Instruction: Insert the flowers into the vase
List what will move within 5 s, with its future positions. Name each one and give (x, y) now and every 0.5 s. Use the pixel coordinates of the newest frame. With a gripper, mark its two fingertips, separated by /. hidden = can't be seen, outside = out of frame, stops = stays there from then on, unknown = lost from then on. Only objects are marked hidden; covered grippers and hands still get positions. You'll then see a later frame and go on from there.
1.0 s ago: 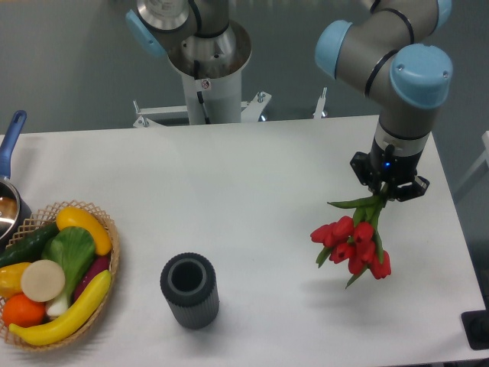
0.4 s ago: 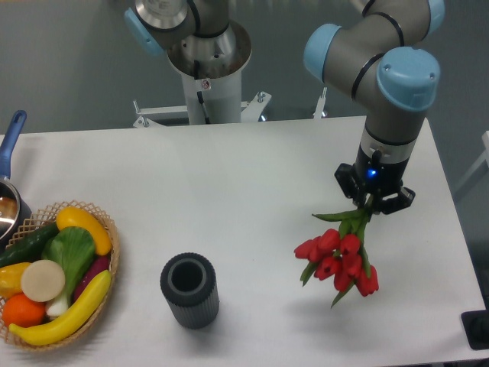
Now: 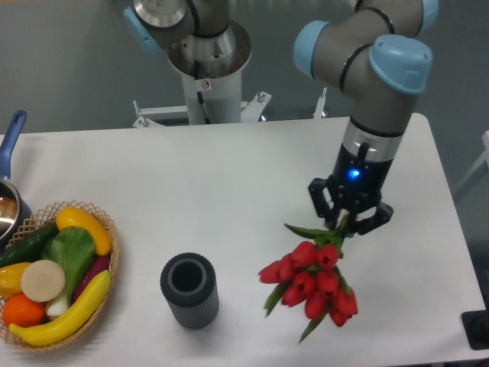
red tulip bouquet: (313, 276) (222, 280) (154, 264) (135, 255) (137, 266) (139, 276) (145, 276) (158, 277) (173, 283) (177, 284) (162, 265)
dark gray ribbed vase: (190, 291) (190, 291) (190, 291) (190, 291) (190, 291) (190, 291) (190, 291) (190, 291) (190, 291) (190, 289) (178, 274)
gripper: (337, 239)/(337, 239) (257, 270)/(257, 270) (184, 265)/(184, 265) (165, 259)/(165, 259) (165, 267)/(165, 267) (161, 278)/(160, 277) (167, 278)/(164, 274) (179, 280)/(171, 268) (203, 289)/(174, 249) (238, 255)/(201, 217) (342, 226)/(295, 205)

